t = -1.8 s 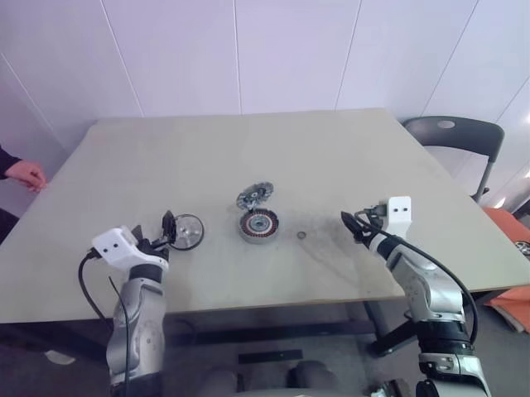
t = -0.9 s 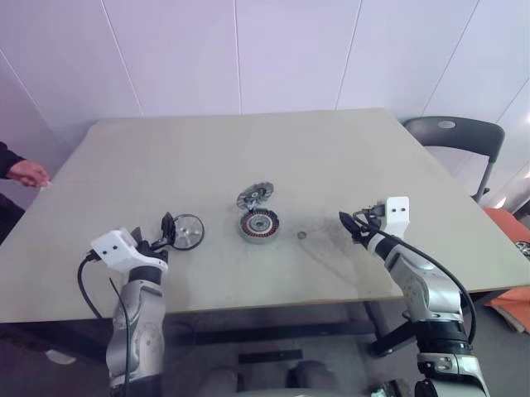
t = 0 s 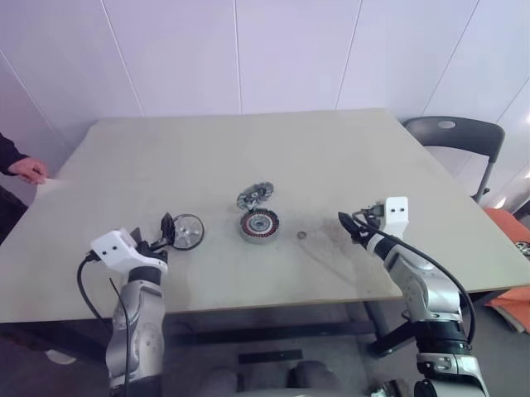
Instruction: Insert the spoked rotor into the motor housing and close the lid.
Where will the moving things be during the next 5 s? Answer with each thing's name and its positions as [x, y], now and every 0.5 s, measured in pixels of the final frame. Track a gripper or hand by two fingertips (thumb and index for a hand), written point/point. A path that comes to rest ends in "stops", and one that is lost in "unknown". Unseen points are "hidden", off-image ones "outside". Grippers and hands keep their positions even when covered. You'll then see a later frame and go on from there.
right gripper: [338, 212]/[364, 208] [336, 213]/[363, 209] [335, 210]/[361, 207] [335, 210]/[361, 207] [335, 210]/[360, 207] [332, 209]/[358, 206] [320, 205]/[346, 201] [313, 203]/[339, 199] [312, 209]/[340, 204] stops
human hand: [42, 181]/[47, 177] [43, 181]/[47, 177] [45, 184]/[50, 181] [45, 185]/[50, 183] [42, 189]/[52, 186] [32, 204]/[62, 197] [37, 207]/[67, 199] [37, 213]/[70, 202] [29, 220]/[67, 205] [17, 228]/[56, 218] [4, 296]/[23, 296]

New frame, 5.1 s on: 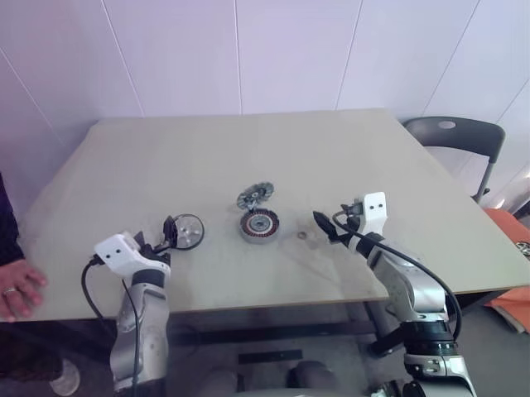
left gripper: [142, 231]/[170, 216] [142, 231]/[170, 216] [143, 227]/[172, 212] [145, 220]/[174, 206] [137, 228]/[167, 213] [140, 225]/[171, 212] [150, 216]/[181, 204] [176, 218]/[204, 208] [170, 218]/[198, 207] [156, 197]/[186, 187] [155, 196]/[186, 188]
right gripper: [313, 211]/[340, 205] [312, 211]/[340, 204] [312, 213]/[340, 206] [313, 214]/[341, 208] [311, 214]/[339, 208] [315, 215]/[343, 211] [324, 218]/[353, 215] [336, 217]/[369, 213] [330, 213]/[361, 208] [326, 191]/[358, 184] [333, 171]/[367, 162]
human hand: [2, 318]/[14, 321] [0, 309]/[5, 302] outside outside outside outside outside outside outside outside outside

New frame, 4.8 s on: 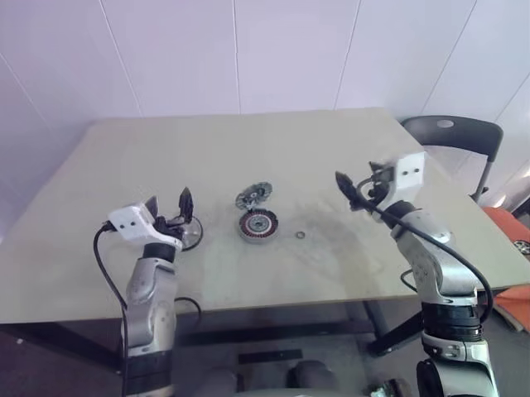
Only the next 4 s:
left gripper: [156, 195]/[186, 186] [154, 198]/[186, 190] [154, 201]/[186, 193] [154, 204]/[186, 196] [155, 204]/[186, 196] [156, 204]/[187, 196] [157, 207]/[188, 198] stops
right gripper: [335, 171]/[369, 161] [330, 172]/[364, 162] [327, 178]/[360, 170] [324, 186]/[355, 177] [320, 188]/[350, 179] [317, 190]/[349, 182] [313, 194]/[344, 185] [310, 198]/[340, 188] [304, 203]/[333, 191]

